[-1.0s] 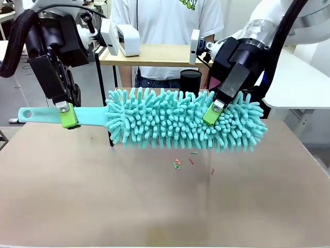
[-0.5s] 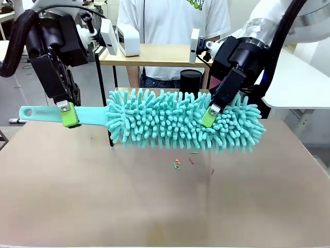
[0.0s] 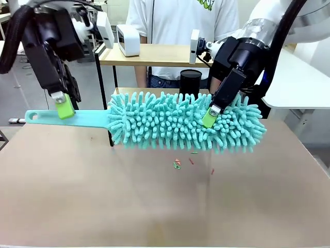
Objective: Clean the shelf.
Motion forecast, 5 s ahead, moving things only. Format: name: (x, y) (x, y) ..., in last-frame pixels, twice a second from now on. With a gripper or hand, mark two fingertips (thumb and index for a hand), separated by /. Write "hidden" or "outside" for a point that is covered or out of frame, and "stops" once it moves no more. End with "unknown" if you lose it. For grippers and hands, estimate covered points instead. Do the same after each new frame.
turquoise microfiber duster: (152, 121) (186, 105) (220, 103) (255, 101) (289, 99) (292, 96) (291, 96) (280, 82) (245, 58) (186, 29) (180, 28)
hand on the right: outside outside outside outside (229, 109)/(232, 115) (262, 90)/(264, 95) (267, 81)/(261, 87) (257, 79)/(253, 85) (230, 73)/(226, 79) (188, 62)/(180, 68) (184, 61)/(178, 69)
robot's left gripper: (68, 119)/(77, 123) (13, 85)/(33, 101) outside/(15, 93) outside/(9, 95) outside/(9, 96) outside/(9, 96) outside/(9, 96) outside/(9, 96) (31, 73)/(43, 99) (77, 72)/(85, 100) (68, 70)/(76, 98)
robot's right gripper: (202, 129)/(203, 127) (226, 117)/(227, 115) (324, 60)/(329, 53) (304, 91)/(304, 85) (285, 104)/(284, 99) (292, 101)/(291, 96) (295, 110)/(291, 87) (296, 113)/(291, 82) (269, 104)/(268, 70) (215, 117)/(212, 85) (222, 113)/(220, 81)

